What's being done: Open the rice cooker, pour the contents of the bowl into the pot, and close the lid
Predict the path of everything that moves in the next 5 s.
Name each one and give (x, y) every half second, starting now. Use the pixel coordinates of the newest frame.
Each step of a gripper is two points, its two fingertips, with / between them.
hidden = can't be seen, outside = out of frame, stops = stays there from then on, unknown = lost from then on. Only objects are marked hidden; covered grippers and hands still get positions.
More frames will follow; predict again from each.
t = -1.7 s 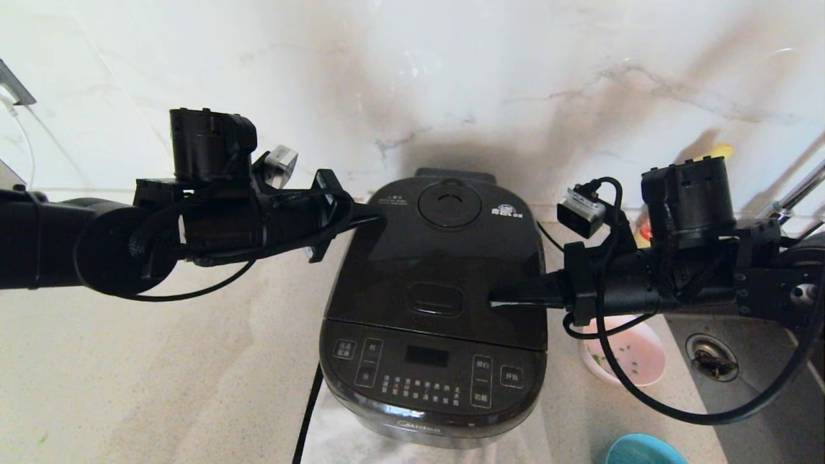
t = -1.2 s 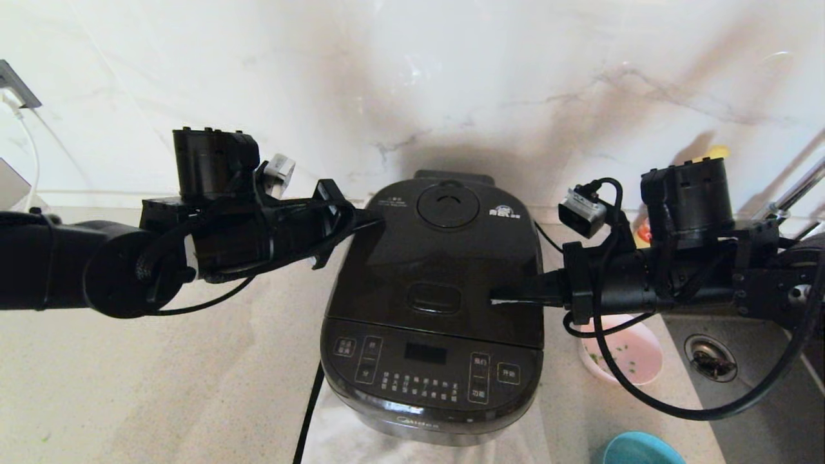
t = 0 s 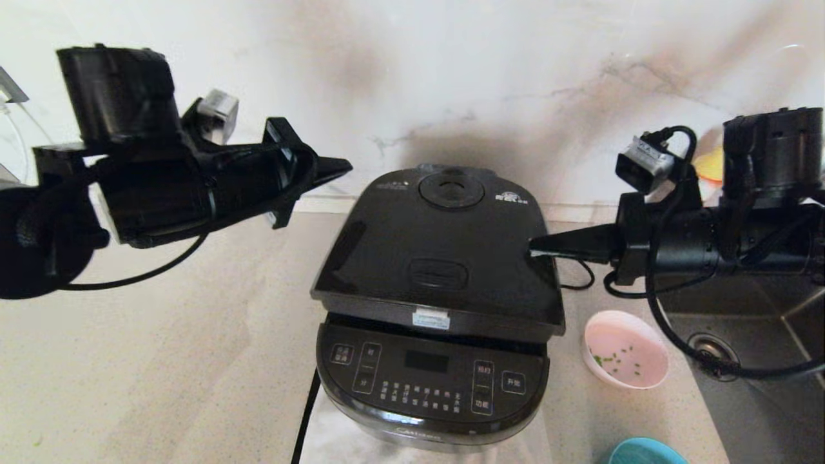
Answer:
left gripper: (349, 164)/(349, 169) (372, 204)/(372, 209) (395, 243)/(395, 250) (382, 250)/(382, 256) (315, 216)/(315, 223) (206, 153)/(207, 160) outside outside outside outside outside
right gripper: (530, 242)/(531, 251) (532, 249)/(533, 257) (535, 256)/(535, 263) (528, 257)/(528, 265) (572, 231)/(572, 238) (661, 181)/(662, 187) outside outside outside outside (654, 309)/(655, 316)

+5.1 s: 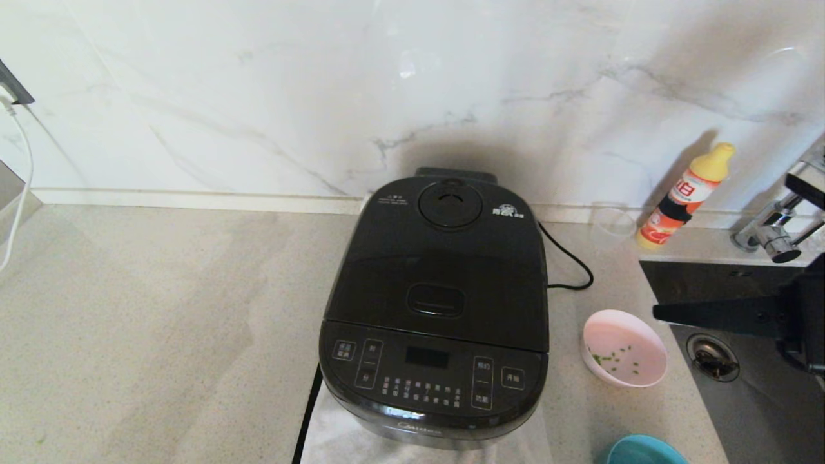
right gripper: (654, 309)/(655, 316) (571, 371)/(573, 379) (531, 411)/(533, 418) (520, 409)/(523, 417) (518, 399)/(520, 407) (519, 387)/(520, 395) (516, 373)/(517, 381) (510, 369)/(511, 377) (507, 368)/(508, 376) (502, 367)/(503, 375) (496, 367)/(497, 375)

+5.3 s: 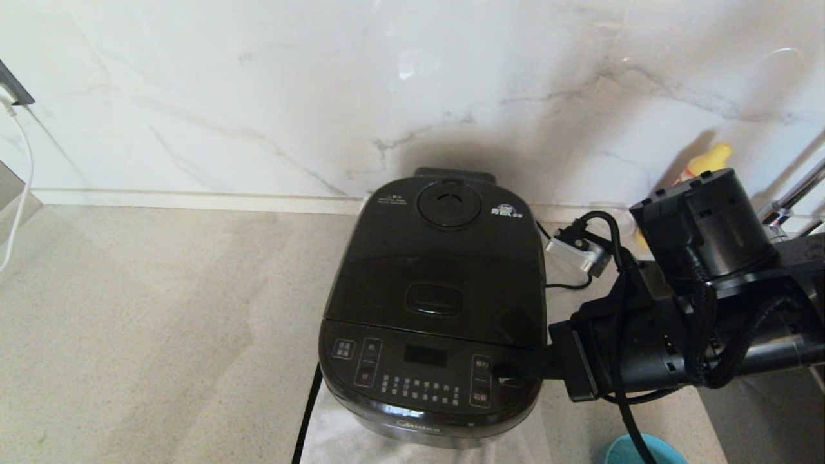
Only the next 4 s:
right gripper: (492, 367)/(494, 375) (492, 367)/(493, 375) (524, 333)/(526, 341) (604, 247)/(605, 254) outside outside outside outside outside

